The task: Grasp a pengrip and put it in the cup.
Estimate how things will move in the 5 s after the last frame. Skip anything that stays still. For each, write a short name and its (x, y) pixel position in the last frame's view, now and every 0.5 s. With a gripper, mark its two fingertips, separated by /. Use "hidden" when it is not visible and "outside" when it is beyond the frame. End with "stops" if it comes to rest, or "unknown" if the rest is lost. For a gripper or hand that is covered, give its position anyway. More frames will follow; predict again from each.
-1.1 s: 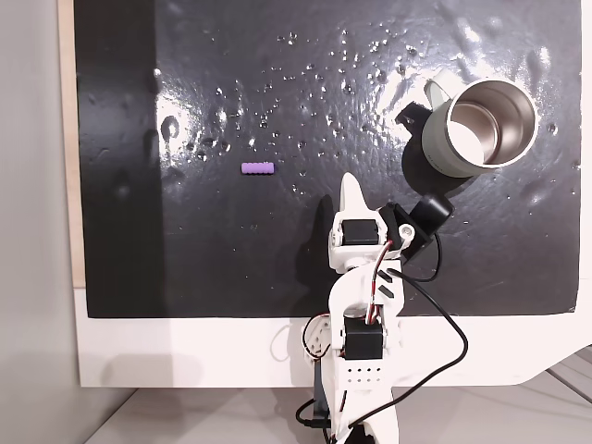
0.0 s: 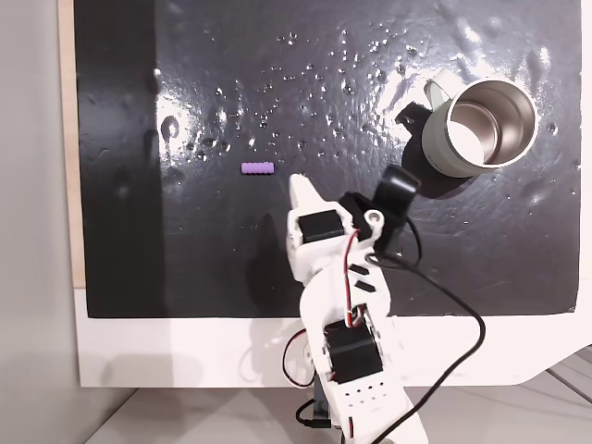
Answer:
purple pen grip: (258, 168) hidden hidden hidden hidden hidden hidden hidden hidden (417, 145) (479, 145)
gripper: (299, 170)/(299, 170) (260, 170)/(262, 206) (262, 177)/(263, 213) (267, 166)/(266, 198) (273, 175)/(272, 206) (267, 165)/(267, 193) (265, 175)/(265, 177) (254, 142)/(254, 144) (304, 132)/(304, 134) (448, 141)/(447, 143) (486, 130)/(485, 131)

